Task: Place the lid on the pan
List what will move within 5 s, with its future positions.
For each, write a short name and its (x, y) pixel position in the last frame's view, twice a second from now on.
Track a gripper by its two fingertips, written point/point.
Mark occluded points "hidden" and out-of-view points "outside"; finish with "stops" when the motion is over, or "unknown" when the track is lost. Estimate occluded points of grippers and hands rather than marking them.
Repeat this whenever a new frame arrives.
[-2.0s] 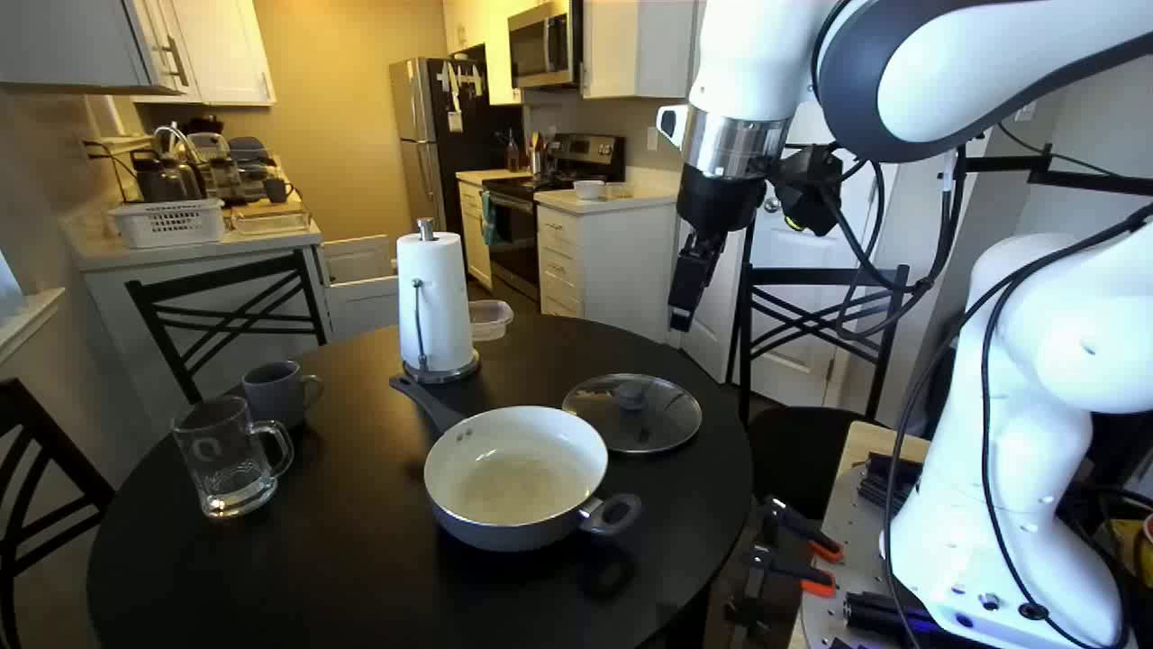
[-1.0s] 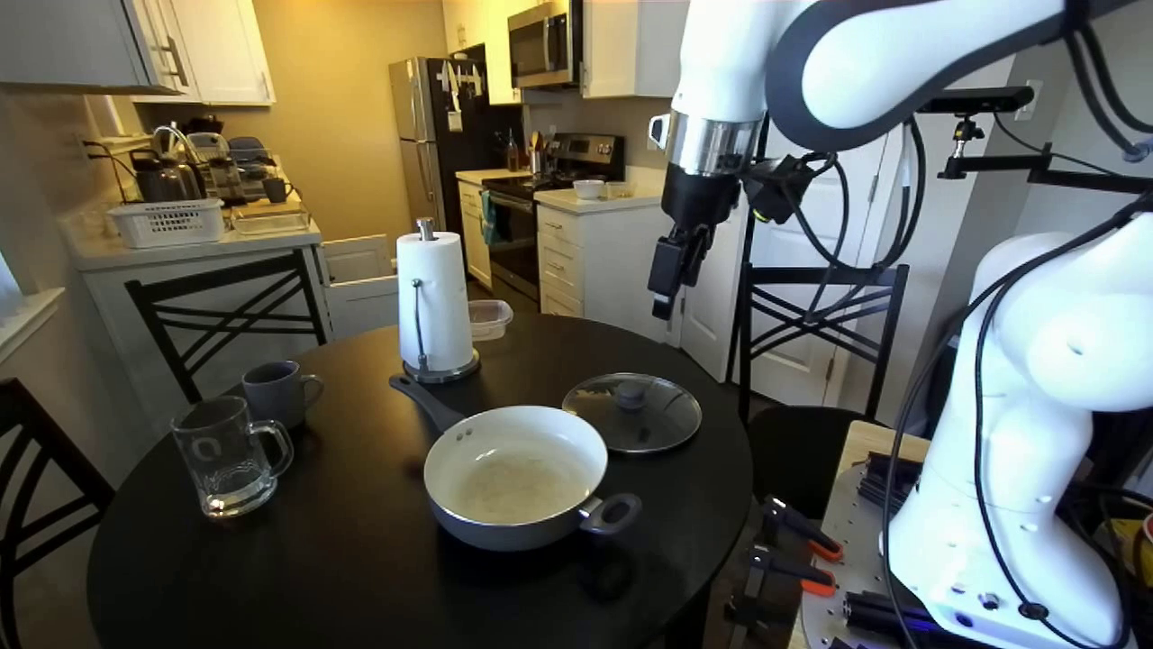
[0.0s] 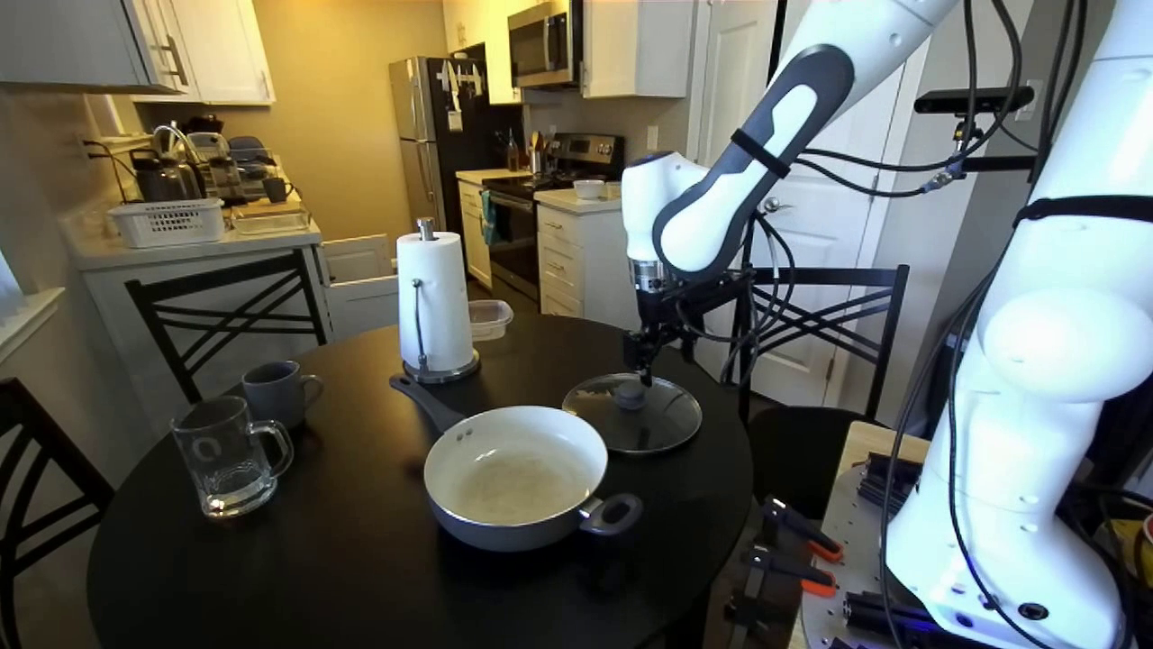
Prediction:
gripper: (686, 362)/(647, 383) (696, 367)/(653, 382) (693, 374)/(650, 388) (668, 395)/(622, 402) (656, 395)/(611, 394) (650, 390)/(607, 387) (657, 382)/(615, 383) (665, 385)/(621, 389) (666, 390)/(622, 395) stops

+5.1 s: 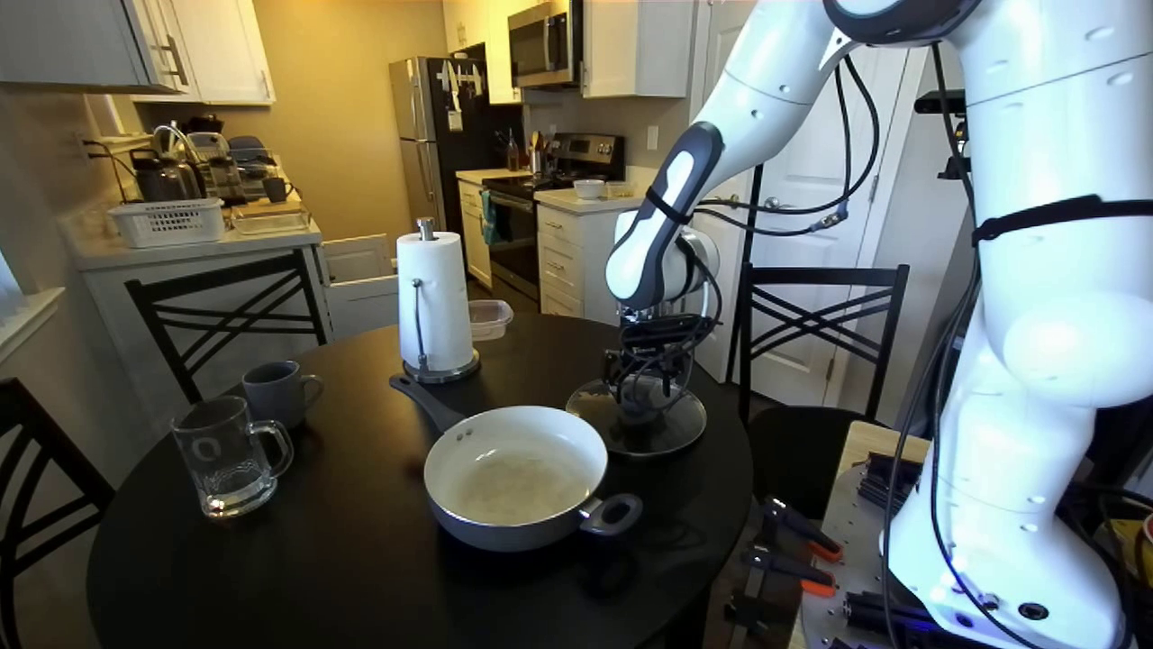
glass lid with gray knob: (636, 415) (635, 414) (635, 413) (634, 412) (634, 411) (636, 409) (631, 390) (615, 361) (594, 357) (573, 375) (557, 404)
gripper: (665, 396)/(621, 402) (659, 400)/(623, 405) (650, 399)/(624, 402) (656, 396)/(619, 400) (655, 393)/(619, 397) (648, 392)/(621, 395) (644, 376)/(618, 377) (631, 338)/(606, 342) (603, 327)/(577, 337) (584, 346)/(558, 360) (570, 372)/(543, 387)

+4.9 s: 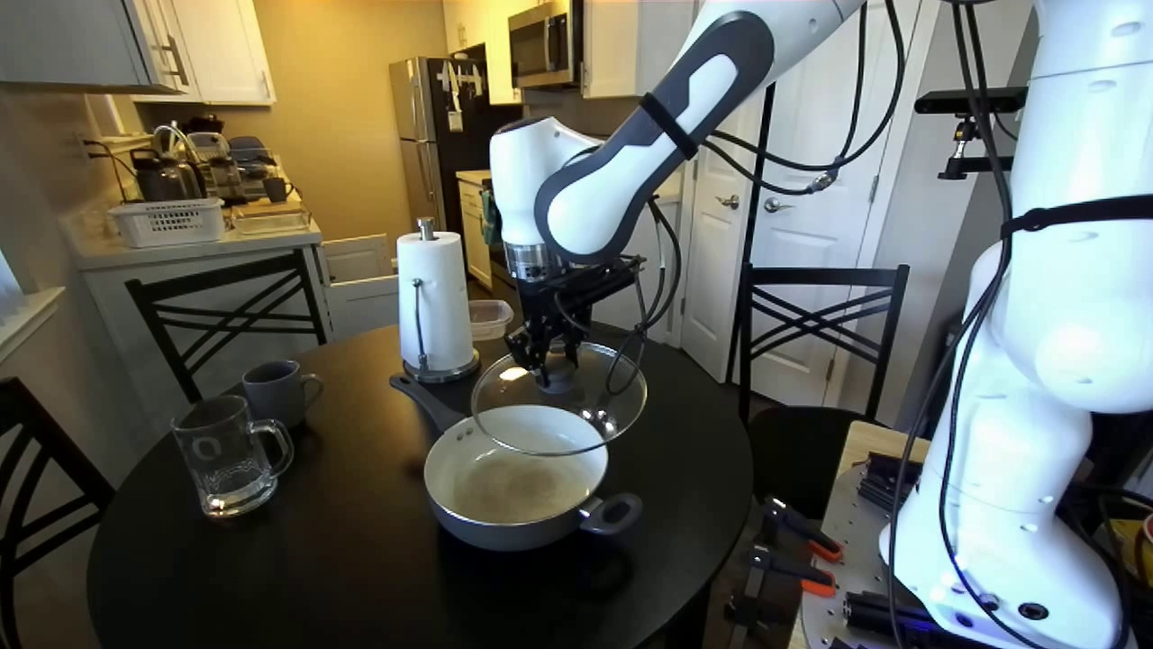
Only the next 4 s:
glass lid with gray knob: (559, 398) (542, 433) (527, 450) (521, 459) (517, 463) (514, 462) (512, 458) stops
gripper: (571, 367)/(544, 382) (554, 401)/(525, 416) (541, 422)/(511, 439) (538, 429)/(507, 444) (533, 428)/(502, 442) (531, 428)/(500, 442) (528, 424)/(497, 436) (528, 418)/(498, 432) (539, 403)/(492, 426)

